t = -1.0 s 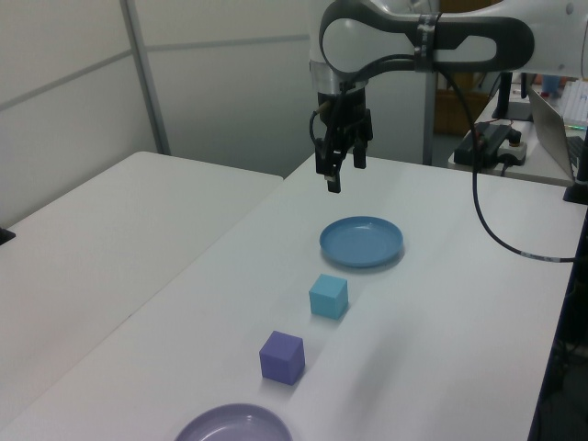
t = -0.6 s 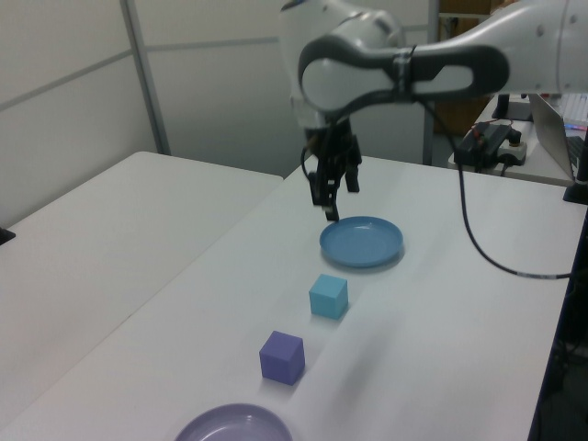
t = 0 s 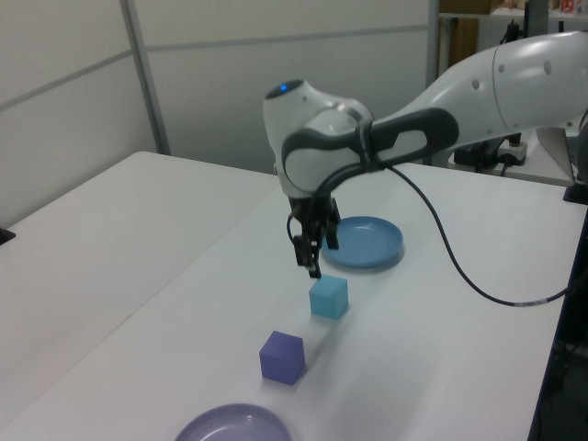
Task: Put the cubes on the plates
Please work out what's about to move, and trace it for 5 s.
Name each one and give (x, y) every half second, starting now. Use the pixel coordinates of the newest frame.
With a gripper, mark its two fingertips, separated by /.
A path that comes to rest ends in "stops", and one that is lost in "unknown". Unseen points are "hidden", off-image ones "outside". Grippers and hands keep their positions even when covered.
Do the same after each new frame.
light blue cube: (329, 297) (329, 297) (329, 297) (336, 269) (348, 236) (353, 237) (352, 236) (352, 236) hidden hidden hidden
purple cube: (282, 357) (282, 357) (282, 357) (282, 357) (282, 357) (282, 357) (282, 357) (282, 357) (282, 357) (282, 357) (269, 370)
gripper: (334, 248)/(318, 274) (346, 269)/(326, 294) (342, 283)/(322, 307) (342, 278)/(328, 294) (370, 227)/(355, 240) (365, 230)/(348, 243) (360, 217)/(338, 236) (308, 286)/(288, 313) (301, 330)/(282, 363) (303, 343)/(285, 371) (291, 355)/(278, 378)

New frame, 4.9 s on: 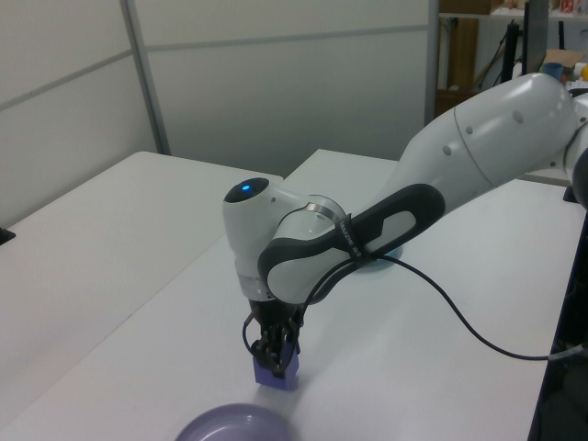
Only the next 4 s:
purple cube: (276, 363) (246, 398) (234, 438) stops
gripper: (294, 353)/(281, 375) (266, 384)/(252, 411) (249, 403)/(232, 438) (267, 354)/(243, 399) (308, 226)/(281, 256) (339, 194)/(313, 219) (350, 201)/(324, 224) (357, 200)/(332, 222) (354, 199)/(330, 222)

